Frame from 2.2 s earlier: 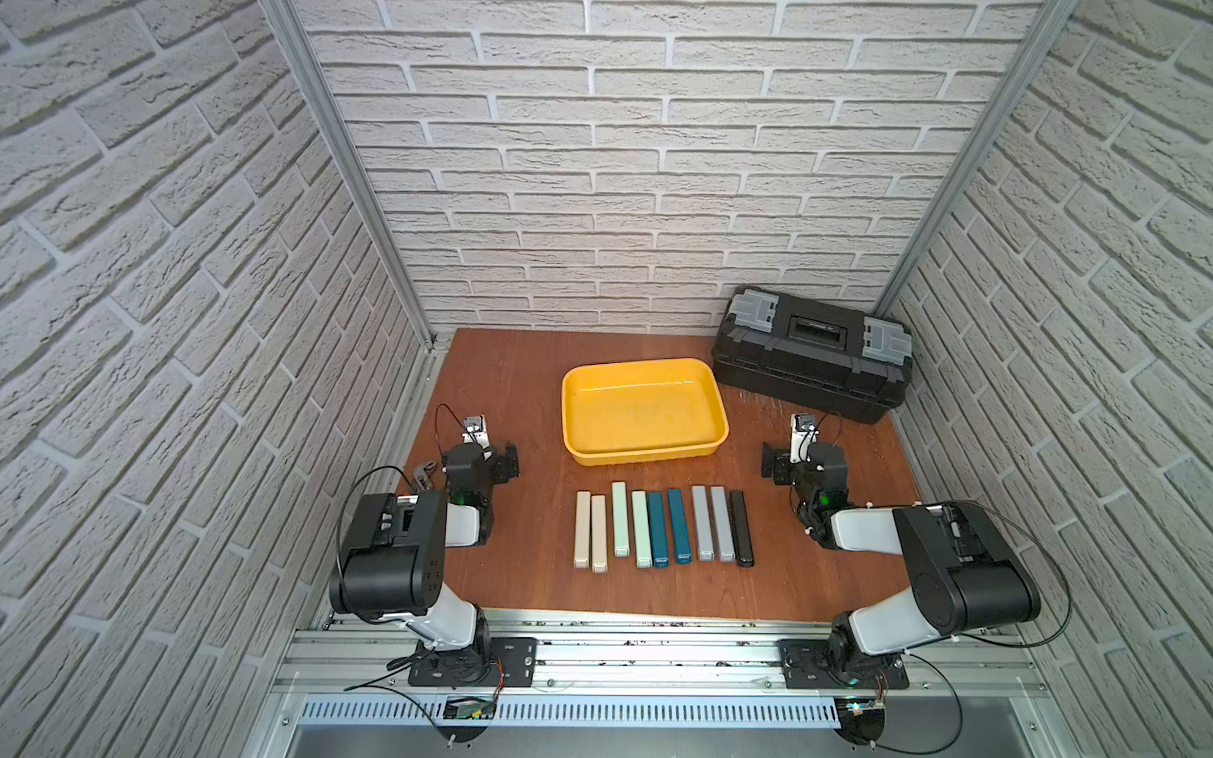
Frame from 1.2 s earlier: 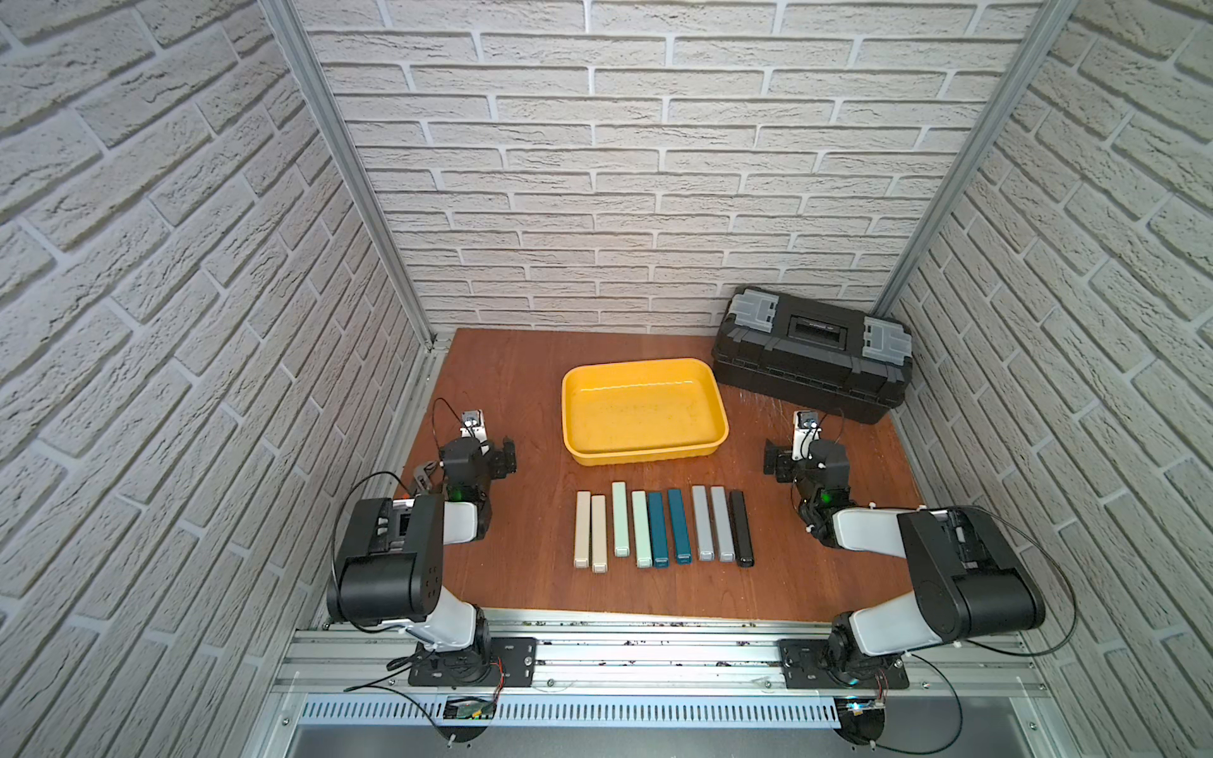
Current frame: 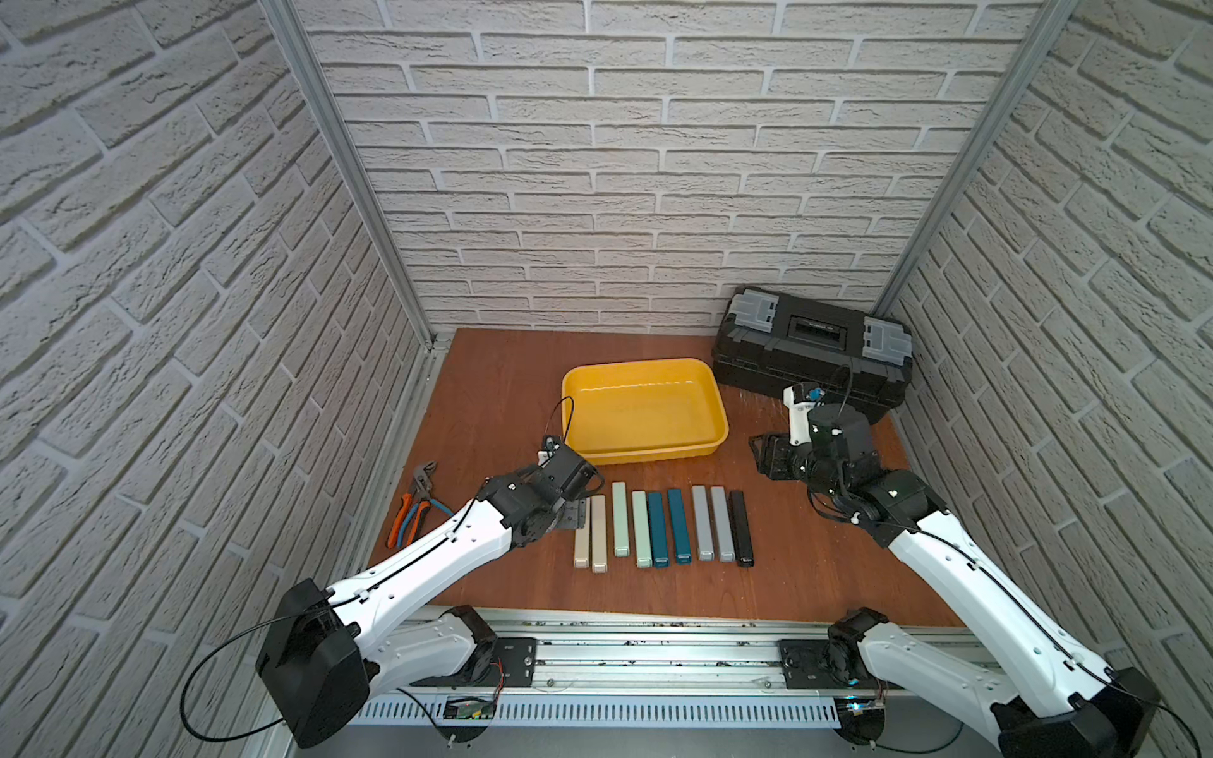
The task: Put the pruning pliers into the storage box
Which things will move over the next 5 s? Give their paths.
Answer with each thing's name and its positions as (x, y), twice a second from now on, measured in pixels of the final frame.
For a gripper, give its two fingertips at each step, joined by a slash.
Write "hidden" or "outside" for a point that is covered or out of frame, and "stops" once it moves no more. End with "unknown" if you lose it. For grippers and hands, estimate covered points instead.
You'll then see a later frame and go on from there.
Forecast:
beige bar: (582, 529) (582, 529) (582, 529) (582, 529) (581, 529) (579, 529) (571, 526) (564, 525) (560, 523) (565, 493) (577, 444)
robot's left gripper: (535, 502)/(574, 498) (547, 539)/(585, 532) (548, 540)/(586, 531) (550, 539)/(587, 530) (550, 543)/(587, 535) (552, 539)/(587, 532) (562, 528)/(580, 526) (563, 529)/(576, 527) (555, 525)/(568, 522) (560, 496)/(573, 493) (573, 428)/(585, 425)
robot's right gripper: (751, 440)/(780, 440) (727, 459)/(755, 457) (721, 459)/(751, 457) (717, 462)/(745, 459) (714, 463)/(742, 460) (712, 465)/(741, 462) (706, 468)/(734, 464) (700, 466)/(727, 462) (700, 466)/(727, 463) (698, 462)/(725, 458) (704, 452)/(731, 449)

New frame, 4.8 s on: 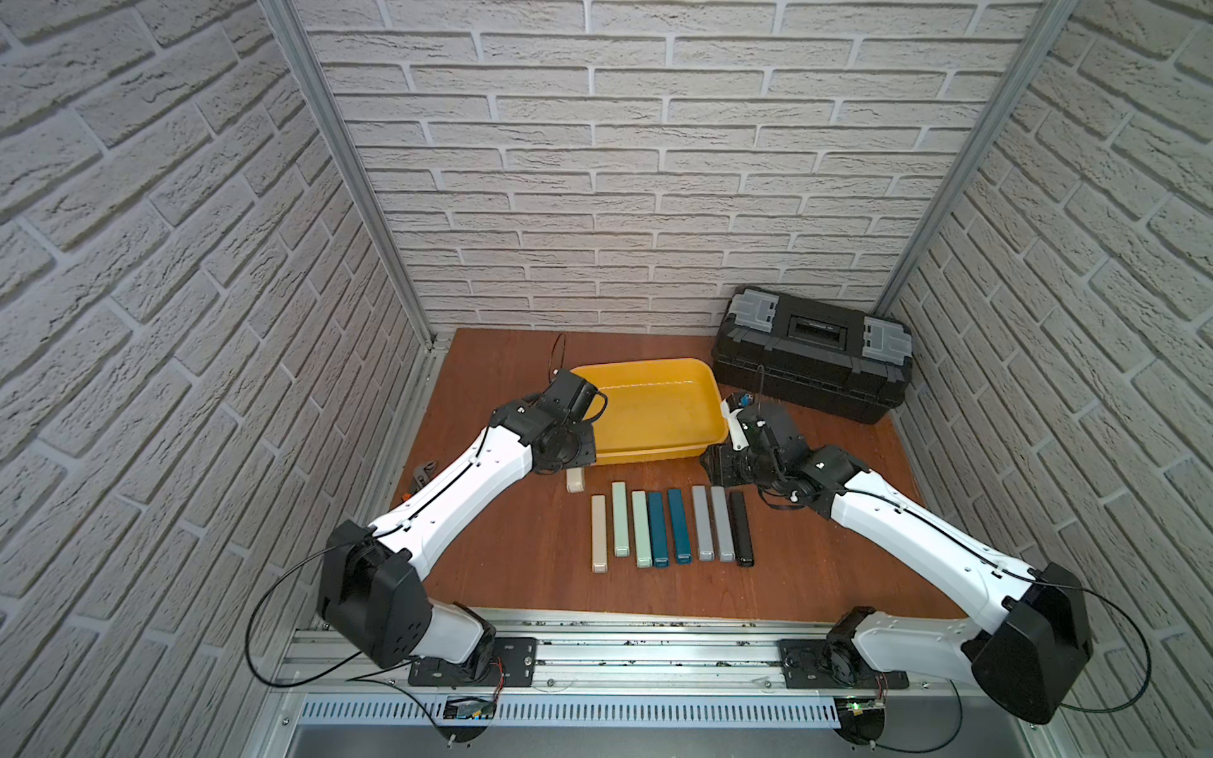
beige bar: (574, 455) (582, 427) (589, 400) (584, 407) stops
robot's left gripper: (570, 454)/(582, 451) (580, 402)/(592, 400) (585, 401)/(596, 400) (577, 409)/(587, 408) (577, 412)/(587, 411) (577, 414)/(588, 412) (577, 412)/(592, 409) (581, 389)/(604, 387) (587, 486)/(617, 488) (580, 527)/(610, 523) (580, 527)/(609, 522)
robot's right gripper: (701, 460)/(728, 456) (708, 450)/(735, 446) (711, 447)/(740, 443) (701, 453)/(729, 448) (696, 449)/(723, 443) (665, 417)/(687, 412) (674, 430)/(697, 425) (689, 422)/(714, 416) (698, 432)/(723, 426) (699, 446)/(723, 441) (699, 451)/(723, 447)

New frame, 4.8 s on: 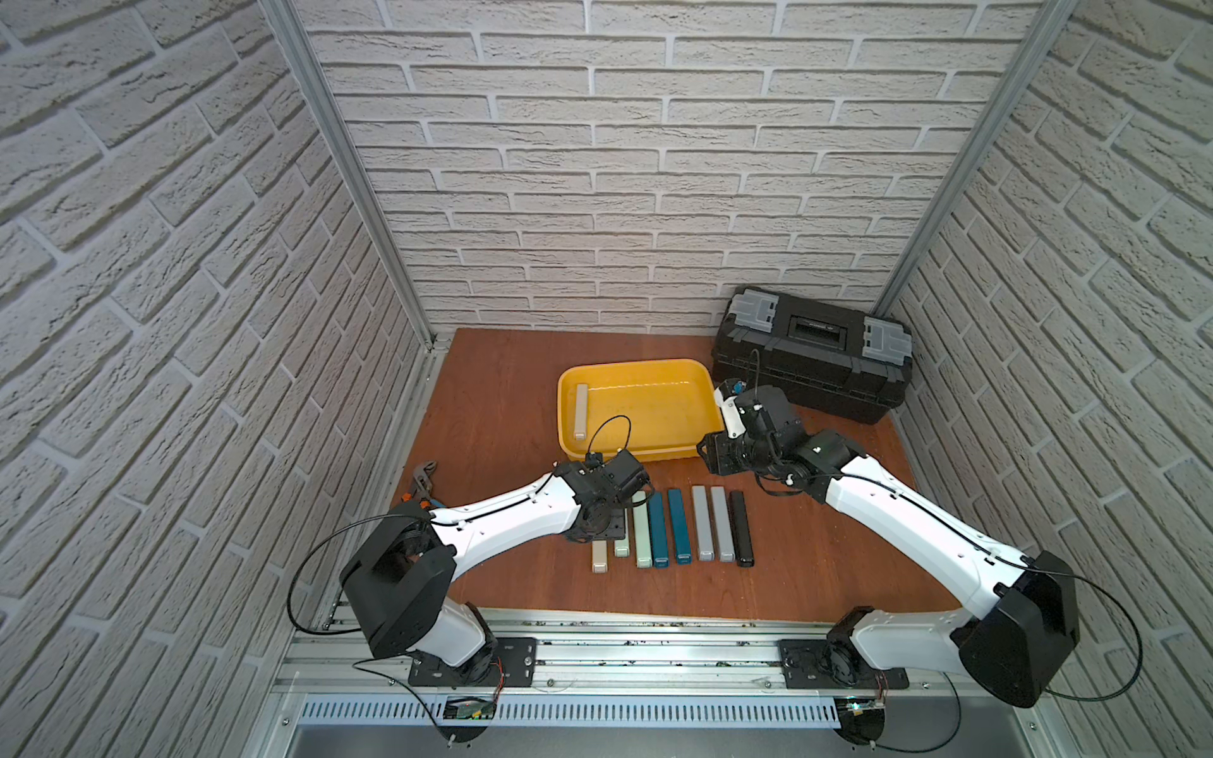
beige bar: (599, 532) (599, 532) (599, 532) (595, 532) (596, 484) (598, 435) (599, 394) (599, 397) (599, 406) stops
robot's left gripper: (584, 527)/(613, 522) (577, 527)/(605, 521) (580, 531)/(606, 526) (588, 532)/(603, 529) (584, 525)/(597, 523) (580, 438)/(593, 435) (595, 390)/(607, 388) (594, 394)/(606, 393) (596, 405)/(607, 404) stops

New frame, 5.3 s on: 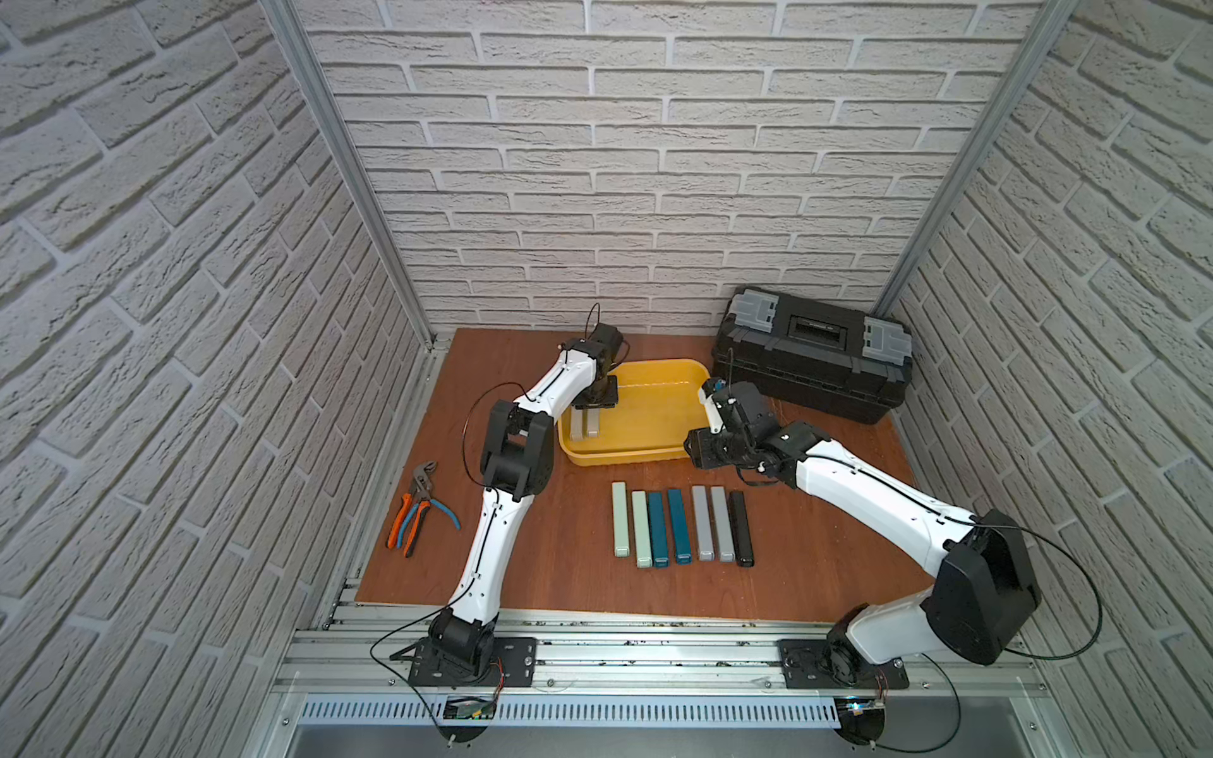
pale green bar: (620, 519) (620, 519) (620, 519) (620, 519) (620, 519) (620, 519) (620, 519) (617, 518) (611, 515) (606, 508) (614, 447)
robot's left gripper: (588, 405)/(605, 403) (594, 383)/(616, 380) (593, 374)/(621, 372) (594, 459)/(623, 459) (594, 502)/(623, 500) (600, 507)/(628, 504) (601, 513)/(628, 509) (600, 521)/(626, 518) (606, 520)/(618, 519) (602, 508)/(615, 506) (607, 418)/(620, 415)
robot's right gripper: (685, 446)/(710, 441) (691, 442)/(716, 437) (706, 435)/(732, 429) (709, 432)/(736, 426) (702, 439)/(729, 434) (698, 441)/(727, 435) (696, 442)/(725, 437) (697, 446)/(726, 440) (697, 447)/(726, 441) (698, 443)/(726, 438) (706, 438)/(735, 433)

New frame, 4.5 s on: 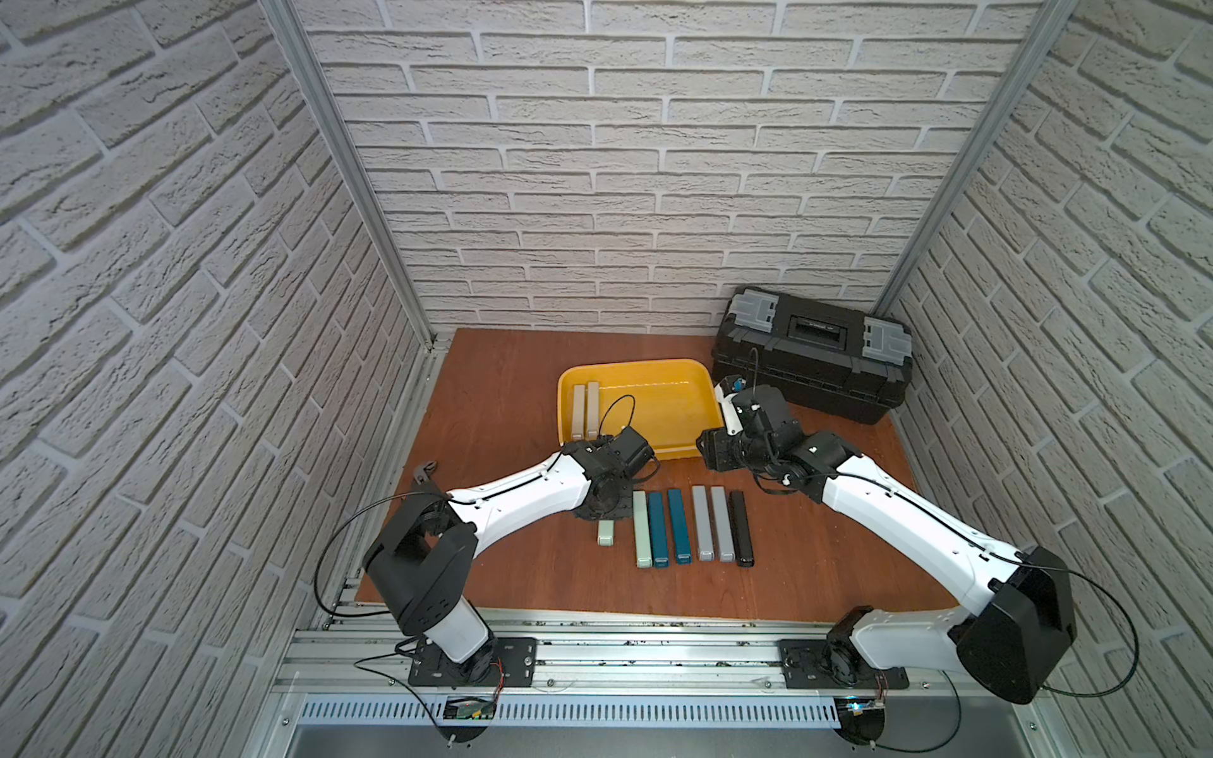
pale green bar: (606, 508) (614, 447) (622, 387) (619, 401) stops
robot's left gripper: (602, 508)/(615, 506) (607, 418)/(620, 415) (619, 385)/(630, 383) (616, 404)/(626, 403) (606, 404)/(617, 403) (606, 405)/(617, 403) (606, 396)/(622, 394) (614, 372)/(637, 370) (610, 445)/(640, 446) (621, 502)/(652, 502) (623, 513)/(653, 511)

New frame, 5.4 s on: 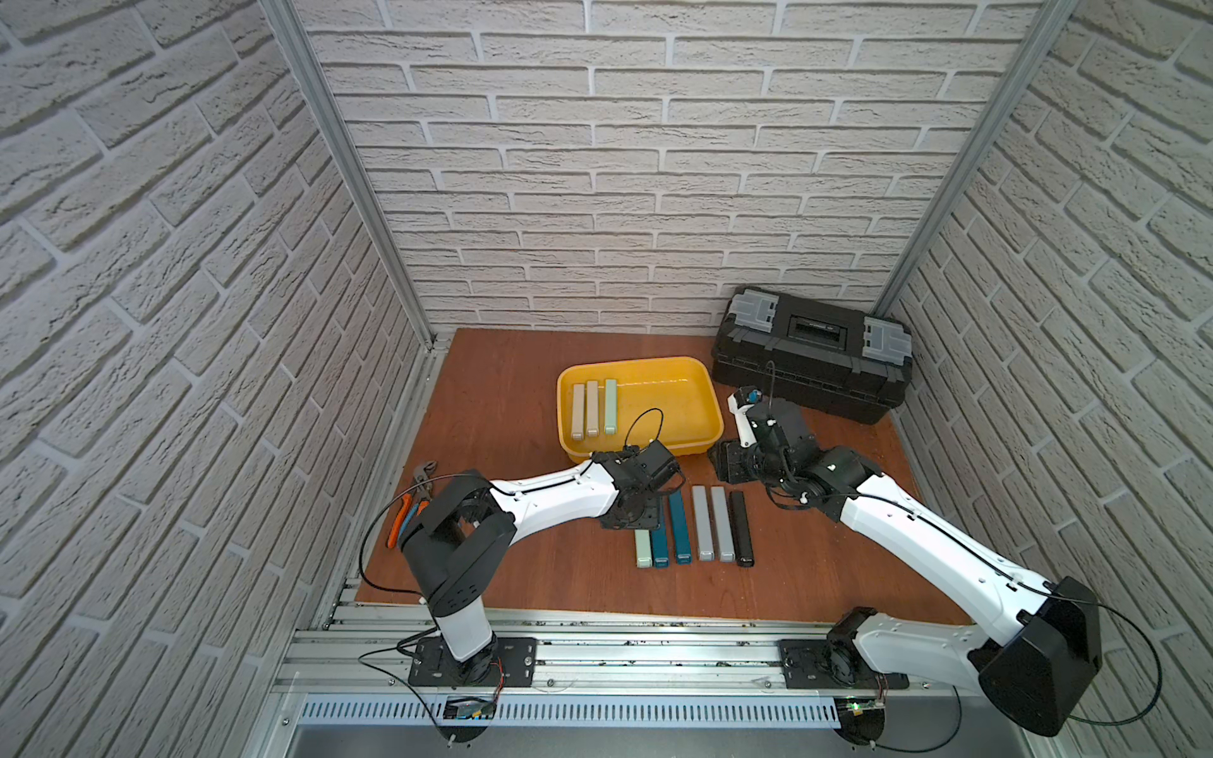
pale green bar: (641, 529) (637, 529) (633, 529) (628, 527) (625, 500) (626, 456) (631, 412) (629, 397) (623, 402) stops
robot's left gripper: (621, 518)/(650, 515) (617, 522)/(646, 519) (614, 525)/(641, 523) (621, 522)/(635, 521) (615, 520)/(628, 519) (617, 441)/(630, 439) (625, 385)/(637, 384) (626, 395)/(636, 394) (624, 405)/(634, 404) (611, 404)/(621, 403) (610, 402)/(625, 399)

